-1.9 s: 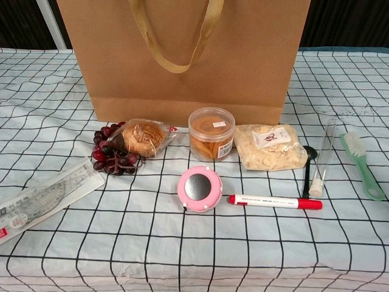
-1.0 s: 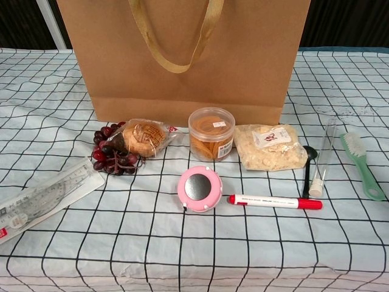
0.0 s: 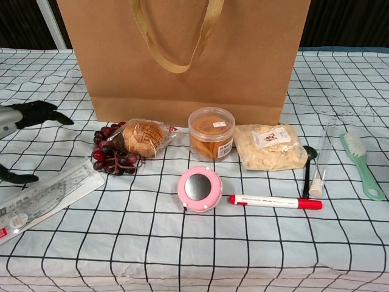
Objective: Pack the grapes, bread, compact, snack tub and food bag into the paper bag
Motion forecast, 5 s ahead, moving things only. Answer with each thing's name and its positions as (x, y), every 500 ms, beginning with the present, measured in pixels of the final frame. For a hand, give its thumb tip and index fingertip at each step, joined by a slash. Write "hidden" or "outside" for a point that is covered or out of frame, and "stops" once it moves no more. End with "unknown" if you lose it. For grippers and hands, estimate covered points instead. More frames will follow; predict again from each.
bunch of dark red grapes: (115, 150) (115, 150) (115, 151) (116, 154) (105, 153) (86, 139) (58, 111) (28, 58) hidden hidden hidden
bread bun in clear wrapper: (143, 138) (144, 138) (147, 139) (154, 140) (154, 146) (151, 148) stops
left robot hand: (37, 179)/(73, 123) (76, 163)/(109, 117) (94, 162)/(129, 128) (97, 167)/(133, 134) (89, 159)/(118, 132) (75, 146)/(98, 121) (45, 122)/(75, 92) (2, 66)/(49, 35) outside outside outside

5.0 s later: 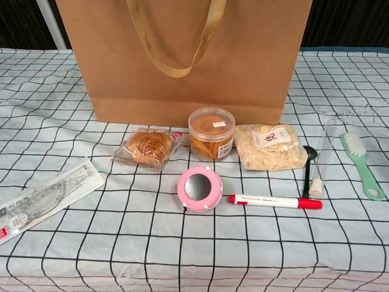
bread bun in clear wrapper: (149, 148) (149, 148) (149, 148) (149, 148) (149, 148) (149, 148) (142, 134) (143, 26) hidden hidden hidden
left robot hand: outside outside outside (101, 180)/(132, 128) (142, 164)/(168, 112) (147, 171)/(173, 129) (140, 150)/(163, 117) (131, 58)/(167, 0) outside outside outside

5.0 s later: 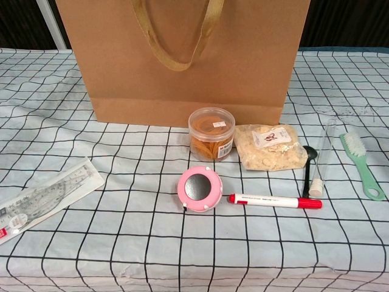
round pink compact: (200, 189) (200, 189) (200, 189) (200, 189) (200, 189) (200, 188) (203, 183) (205, 150) (210, 46) hidden hidden
left robot hand: outside outside (66, 173)/(112, 96) (126, 196)/(179, 128) (170, 211)/(225, 154) (185, 211)/(233, 167) (191, 204)/(232, 168) (194, 176)/(232, 135) (199, 86)/(241, 16) outside outside

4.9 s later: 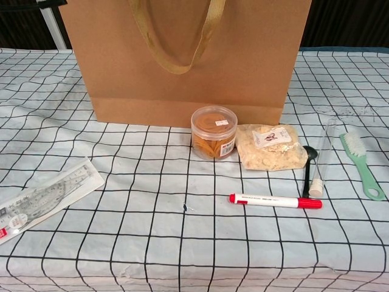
clear tub of orange snacks: (214, 133) (214, 133) (214, 133) (214, 133) (214, 133) (214, 133) (214, 133) (213, 134) (211, 137) (219, 115) (270, 48)
right robot hand: outside outside outside outside (293, 143)/(248, 87) (248, 139)/(215, 92) (234, 141)/(205, 97) (225, 146)/(197, 104) (219, 151)/(192, 111) (226, 131)/(203, 87) (249, 86)/(229, 31)

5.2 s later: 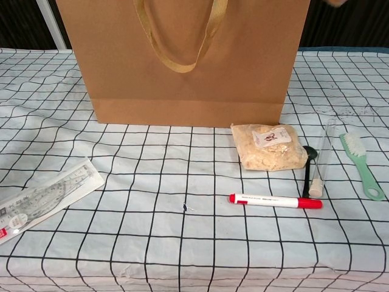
right robot hand: outside outside outside outside outside outside (388, 125)/(378, 58) (331, 161)/(293, 112) (292, 164)/(257, 118) (283, 166)/(251, 122) (274, 161)/(248, 125)

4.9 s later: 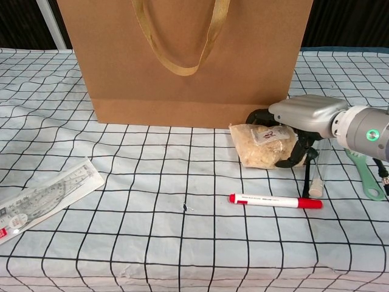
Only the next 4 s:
clear bag of pale food flakes: (267, 146) (268, 144) (313, 88) hidden hidden hidden hidden hidden hidden
right robot hand: (276, 164)/(247, 125) (267, 150)/(252, 126) (312, 94)/(298, 62) outside outside outside outside outside outside

